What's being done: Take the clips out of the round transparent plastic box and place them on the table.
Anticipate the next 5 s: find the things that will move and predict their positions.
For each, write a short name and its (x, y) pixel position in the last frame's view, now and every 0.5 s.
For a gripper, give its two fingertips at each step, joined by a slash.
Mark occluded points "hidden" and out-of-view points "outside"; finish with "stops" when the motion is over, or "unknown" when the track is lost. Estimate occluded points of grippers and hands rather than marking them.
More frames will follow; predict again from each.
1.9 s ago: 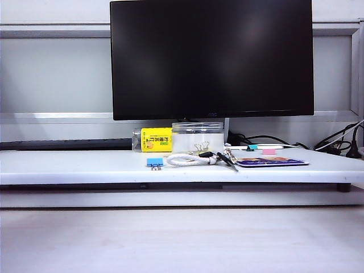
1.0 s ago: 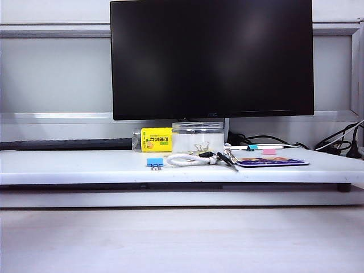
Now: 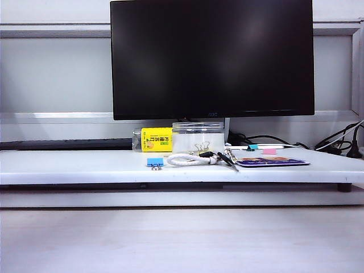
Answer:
round transparent plastic box: (198, 138) (198, 138) (198, 138) (198, 138) (198, 138) (198, 138) (200, 138) (211, 139) (218, 140) (225, 140) (221, 140)
yellow binder clip: (197, 152) (197, 152) (197, 152) (197, 152) (197, 152) (197, 152) (199, 152) (210, 153) (217, 153) (222, 153) (220, 145)
yellow binder clip: (202, 151) (202, 151) (202, 151) (202, 151) (202, 151) (202, 151) (205, 151) (216, 152) (223, 152) (229, 153) (228, 153)
yellow binder clip: (208, 150) (208, 150) (208, 150) (208, 150) (208, 150) (208, 150) (210, 150) (221, 151) (227, 151) (235, 151) (233, 151)
purple printed card holder: (271, 162) (271, 162) (271, 162) (271, 162) (271, 162) (271, 162) (271, 162) (273, 162) (274, 162) (278, 163) (279, 164)
robot's left gripper: outside outside (0, 3)/outside (82, 69)/(92, 60) (105, 90)/(116, 85) (106, 90)/(117, 85) (105, 91)/(116, 85) (107, 91)/(118, 85) (107, 91)/(118, 85) (104, 96)/(115, 90) (103, 96)/(114, 90)
robot's right gripper: outside outside (270, 51)/(279, 54) (211, 68)/(219, 70) (199, 105)/(206, 107) (192, 123)/(200, 124) (194, 133)/(206, 135) (203, 139)/(214, 139) (213, 141)/(224, 140) (219, 153)/(227, 151) (217, 148)/(218, 148)

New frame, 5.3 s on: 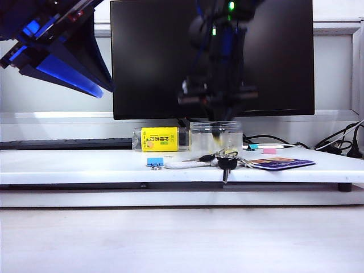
yellow binder clip: (217, 138) (189, 119) (157, 117) (139, 141) (138, 154) stops
robot's left gripper: (104, 95)/(114, 90) (98, 96)/(109, 93) (86, 102)/(97, 100) (80, 108)/(91, 107) (80, 109)/(90, 108) (79, 109)/(90, 108) (73, 116)/(84, 115) (91, 111)/(100, 107) (101, 104)/(111, 99) stops
robot's right gripper: (214, 137)/(215, 137) (202, 117)/(203, 117) (146, 96)/(147, 97) (137, 134)/(138, 134) (135, 133)/(144, 135) (190, 87)/(200, 88) (205, 130)/(214, 129) (210, 133)/(219, 131) (207, 138)/(217, 138) (204, 152)/(217, 151) (206, 155)/(214, 154)

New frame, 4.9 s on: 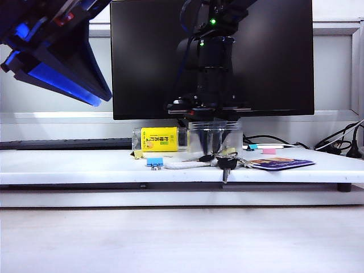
yellow binder clip: (225, 152) (225, 152) (225, 152) (225, 152) (225, 152) (225, 152) (225, 152) (225, 152) (225, 152) (224, 152) (216, 152)
robot's right gripper: (206, 155)/(214, 154) (207, 153)/(211, 152) (209, 132)/(212, 131) (204, 133)/(217, 132) (209, 133)/(219, 132) (210, 133)/(221, 131) (224, 133)/(232, 131) (225, 133)/(230, 132) (227, 140)/(232, 139) (224, 140)/(231, 139) (223, 150)/(229, 149)

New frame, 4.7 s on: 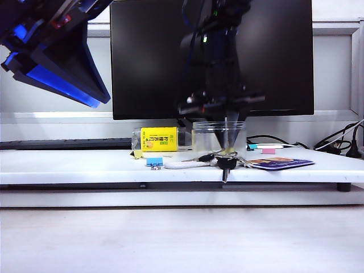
yellow binder clip: (224, 152) (209, 151) (206, 143) (207, 133) (204, 112) (210, 105) (223, 106) (242, 124) (253, 143) (259, 152) (259, 152)
yellow binder clip: (229, 151) (221, 150) (220, 143) (222, 133) (218, 112) (223, 105) (236, 106) (255, 123) (268, 143) (275, 152) (276, 153)
robot's right gripper: (223, 149)/(230, 147) (224, 148)/(225, 148) (226, 146)/(227, 146) (227, 131)/(228, 131) (225, 107)/(225, 107) (216, 103)/(217, 103) (240, 102)/(241, 102) (261, 118)/(262, 118) (273, 143)/(274, 143) (273, 144)/(278, 144) (275, 143)/(281, 142)

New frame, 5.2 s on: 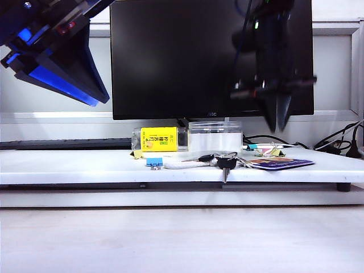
robot's left gripper: (99, 104)/(108, 101) (99, 104)/(108, 101) (69, 3)/outside outside outside (5, 20)/(11, 13) (25, 49)/(25, 49) (9, 107)/(9, 107) outside outside outside
robot's right gripper: (274, 133)/(281, 131) (277, 80)/(284, 79) outside outside outside outside outside outside outside outside outside

